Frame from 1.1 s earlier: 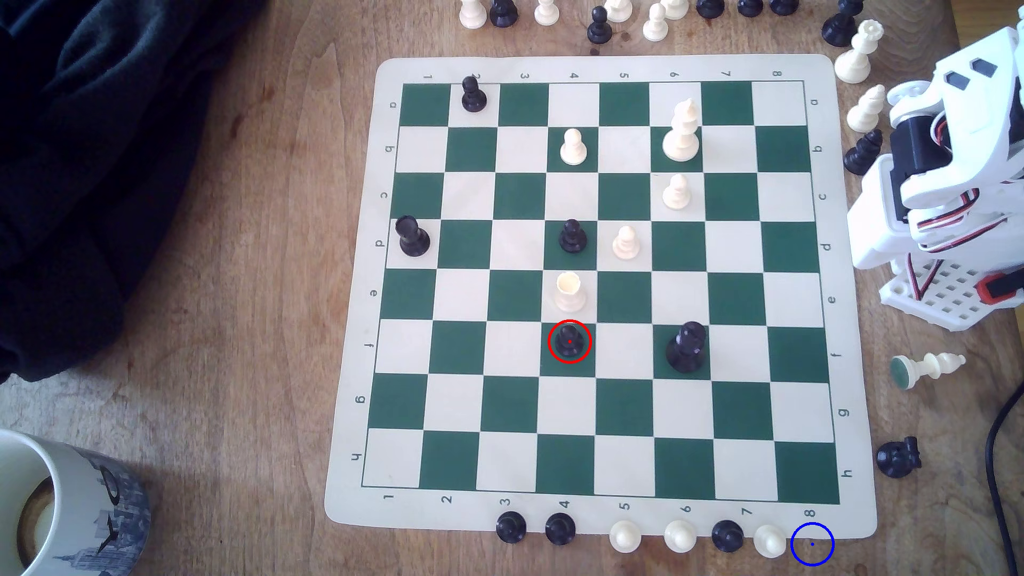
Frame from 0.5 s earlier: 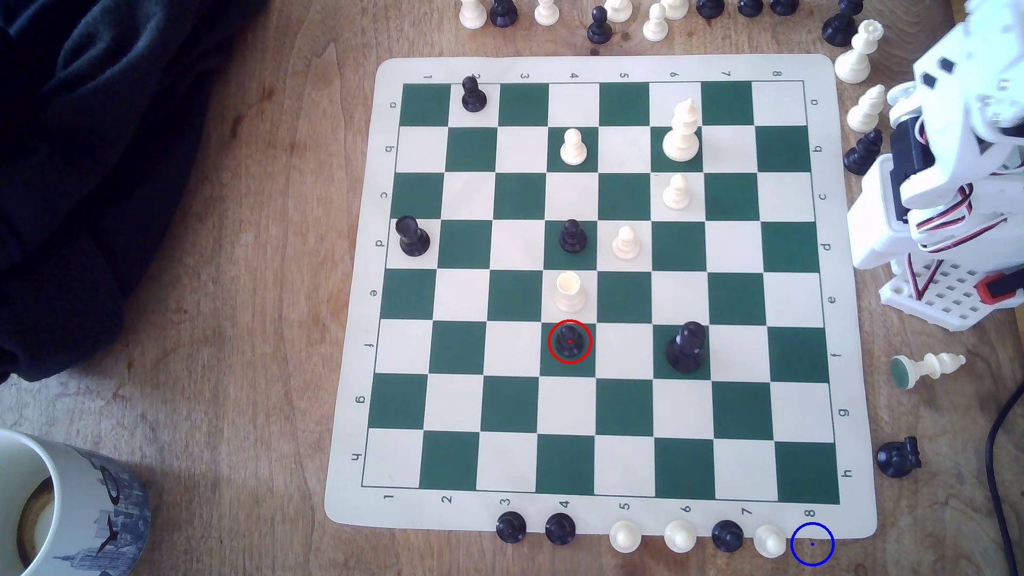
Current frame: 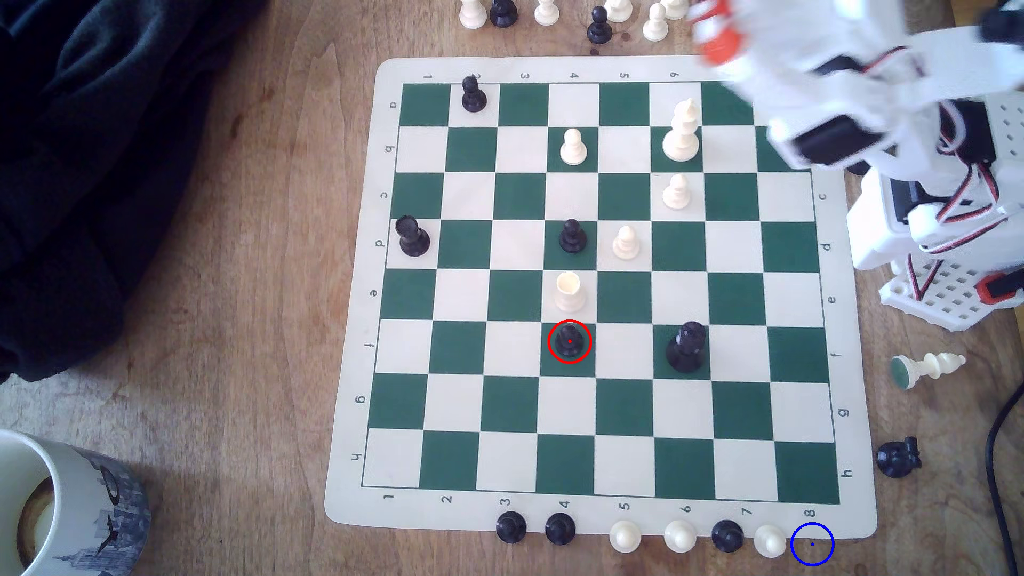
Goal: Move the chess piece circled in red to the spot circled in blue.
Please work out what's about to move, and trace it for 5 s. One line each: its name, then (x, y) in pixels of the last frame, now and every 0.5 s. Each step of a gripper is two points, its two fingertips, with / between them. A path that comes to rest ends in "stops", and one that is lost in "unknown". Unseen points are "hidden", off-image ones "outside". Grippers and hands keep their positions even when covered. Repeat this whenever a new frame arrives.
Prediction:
gripper: (688, 50)/(688, 50) (578, 154)/(578, 150) (575, 242)/(573, 225) (599, 306)/(595, 275) (593, 336)/(590, 305) (581, 348)/(578, 319) (569, 345)/(567, 317) (560, 346)/(558, 318) (560, 348)/(558, 327) (561, 351)/(560, 341) (600, 390)/(597, 380)

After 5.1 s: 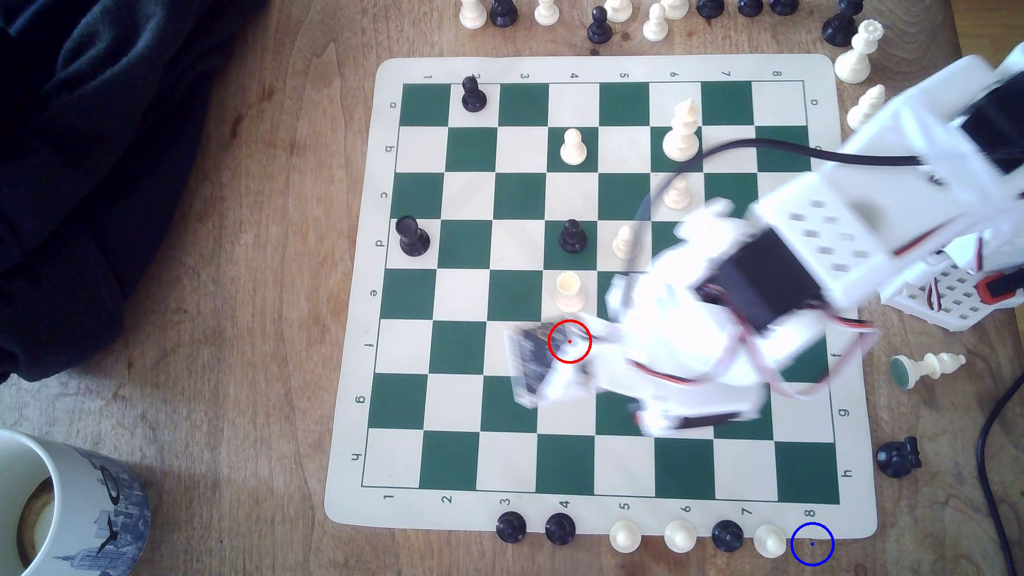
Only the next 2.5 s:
gripper: (643, 420)/(638, 410) (791, 525)/(782, 516) (838, 562)/(828, 555) (838, 568)/(827, 562) (845, 564)/(834, 558) (836, 558)/(826, 552)

